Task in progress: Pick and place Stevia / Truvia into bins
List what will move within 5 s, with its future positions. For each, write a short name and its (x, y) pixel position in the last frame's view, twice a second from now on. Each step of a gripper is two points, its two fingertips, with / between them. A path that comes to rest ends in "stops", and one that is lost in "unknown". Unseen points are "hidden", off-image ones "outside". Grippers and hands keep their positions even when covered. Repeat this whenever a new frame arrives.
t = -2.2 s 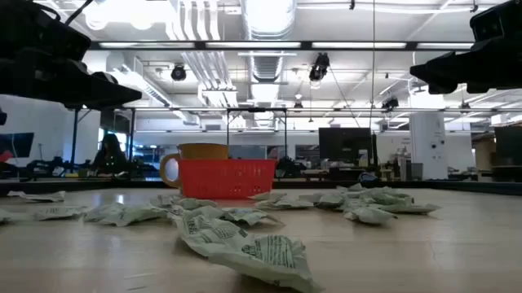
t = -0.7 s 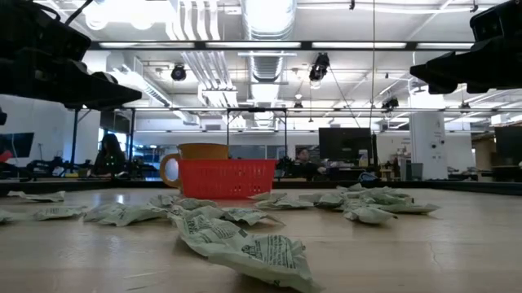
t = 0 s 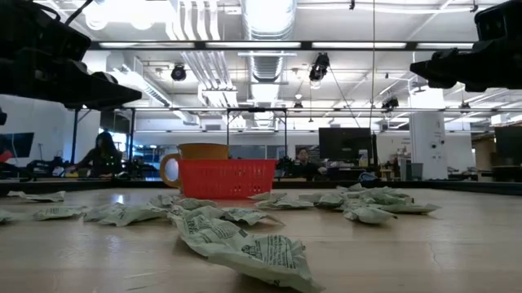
pale green sweetener packet: (38, 196) (38, 196) (38, 196) (38, 196) (38, 196) (38, 196) (38, 196) (38, 196) (36, 196) (49, 190) (122, 161)
robot's left gripper: (138, 108)/(127, 106) (138, 108)/(127, 106) (138, 108)/(128, 102) (145, 61)/(137, 48) (125, 105)/(108, 94) (147, 139)/(140, 133) (85, 158)/(75, 161) (58, 173)/(48, 179) (50, 198)/(39, 204) (42, 200)/(40, 201) (90, 183)/(88, 183)
robot's right gripper: (425, 66)/(411, 68) (425, 59)/(411, 68) (417, 31)/(407, 44) (414, 46)/(405, 56) (420, 37)/(408, 49) (422, 33)/(409, 45) (429, 28)/(413, 41) (424, 42)/(409, 55) stops

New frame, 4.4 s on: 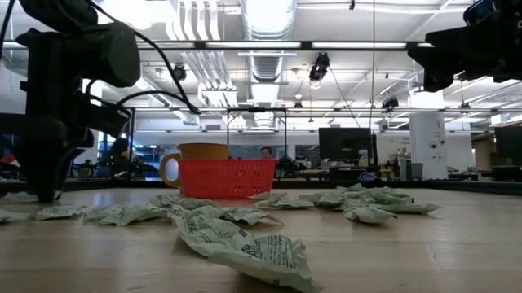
pale green sweetener packet: (35, 196) (107, 167) (179, 137) (209, 143) (212, 157) hidden hidden hidden hidden hidden hidden
pale green sweetener packet: (352, 189) (352, 189) (352, 189) (352, 189) (352, 189) (352, 189) (352, 189) (352, 189) (351, 189) (349, 189) (327, 169)
robot's left gripper: (45, 200)/(40, 203) (69, 189)/(68, 189) (204, 122)/(203, 122) (217, 142)/(217, 143) (214, 136)/(214, 140) (186, 109)/(184, 110) (165, 107)/(160, 108) (165, 105)/(161, 105) stops
robot's right gripper: (423, 40)/(408, 52) (423, 40)/(408, 52) (422, 41)/(408, 52) (422, 42)/(407, 54) (391, 84)/(387, 90) (370, 127)/(370, 124) (339, 153)/(338, 150) (349, 184)/(347, 181) (351, 193)/(349, 190) (347, 192)/(347, 191) (320, 169)/(320, 169)

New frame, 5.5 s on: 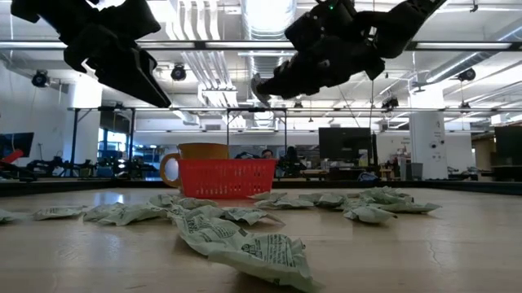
pale green sweetener packet: (259, 90) (256, 105) hidden hidden hidden hidden hidden hidden hidden hidden hidden
pale green sweetener packet: (167, 201) (167, 201) (167, 201) (167, 201) (166, 200) (157, 200) (185, 149) (219, 123) (224, 132) hidden hidden
robot's left gripper: (168, 105)/(163, 105) (167, 121)/(163, 123) (160, 130)/(152, 130) (160, 171)/(147, 174) (168, 194)/(154, 200) (154, 201)/(150, 203) (185, 149)/(184, 149) (223, 118)/(223, 119) (225, 131)/(225, 131) (223, 132)/(222, 138) (216, 121)/(213, 128)
robot's right gripper: (258, 90)/(258, 90) (253, 106)/(253, 106) (252, 119)/(250, 121) (294, 93)/(288, 97) (322, 67)/(316, 71) (336, 84)/(333, 86) (357, 120)/(356, 121) (361, 126)/(360, 126) (374, 144)/(373, 144) (375, 148)/(375, 148) (376, 169)/(376, 168)

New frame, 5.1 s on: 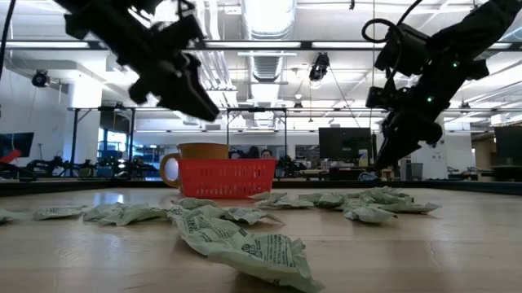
pale green sweetener packet: (378, 192) (376, 192) (373, 191) (368, 188) (349, 168) (304, 124) (263, 93) hidden hidden hidden hidden
robot's left gripper: (216, 111)/(213, 116) (198, 44)/(190, 42) (183, 21)/(171, 16) (176, 10)/(160, 4) (152, 55)/(136, 50) (108, 102)/(93, 96) (105, 105)/(89, 99) (105, 106)/(89, 101) (102, 121)/(85, 117) (86, 179)/(61, 180) (77, 210)/(48, 215)
robot's right gripper: (376, 170)/(375, 169) (377, 189)/(374, 186) (375, 198)/(373, 195) (374, 195)/(374, 195) (353, 173)/(353, 173) (302, 120)/(302, 120) (253, 108)/(253, 108) (230, 139)/(231, 139) (250, 126)/(250, 126) (294, 110)/(290, 111) (322, 84)/(318, 86)

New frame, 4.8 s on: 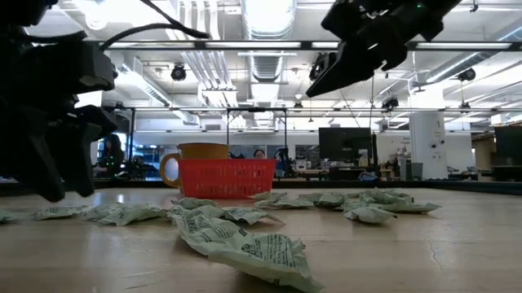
pale green sweetener packet: (60, 213) (56, 212) (116, 173) (184, 116) (207, 128) (215, 138) hidden hidden hidden hidden hidden
pale green sweetener packet: (363, 196) (363, 196) (363, 196) (363, 196) (363, 196) (363, 196) (363, 196) (363, 196) (363, 195) (362, 195) (338, 170)
robot's left gripper: (85, 195)/(60, 199) (75, 210)/(50, 215) (98, 183)/(95, 183) (180, 107)/(180, 108) (209, 121)/(209, 122) (213, 125)/(213, 127) (212, 123)/(213, 131) (212, 121)/(212, 129) (201, 71)/(199, 75) outside outside
robot's right gripper: (313, 93)/(309, 95) (324, 78)/(321, 80) (324, 80)/(322, 82) (332, 89)/(328, 91) (331, 89)/(329, 91) (343, 105)/(340, 107) (364, 134)/(361, 136) (368, 167)/(367, 166) (368, 193)/(366, 192) (368, 194)/(368, 194) (355, 178)/(355, 178)

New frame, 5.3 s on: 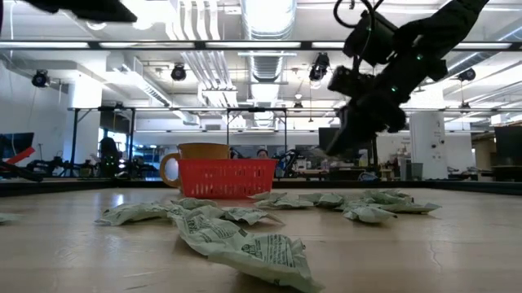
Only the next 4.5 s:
pale green sweetener packet: (324, 155) (305, 126) (286, 97) (257, 122) (233, 142) hidden hidden hidden hidden hidden
pale green sweetener packet: (195, 204) (195, 204) (195, 204) (195, 204) (195, 204) (195, 204) (195, 204) (197, 203) (202, 201) (206, 199)
robot's left gripper: (136, 20)/(120, 13) (99, 78)/(77, 70) (100, 80)/(77, 73) (100, 80)/(78, 73) (101, 80)/(80, 73) (123, 92)/(102, 91) (189, 122)/(174, 132) (197, 170)/(183, 179) (200, 197)/(188, 207) (191, 204)/(187, 207)
robot's right gripper: (328, 155)/(328, 155) (296, 116)/(296, 116) (288, 99)/(288, 99) (249, 133)/(249, 133) (240, 143)/(240, 143) (263, 144)/(261, 143) (296, 146)/(293, 146) (305, 136)/(303, 136) (312, 135)/(310, 135) (312, 135)/(310, 136)

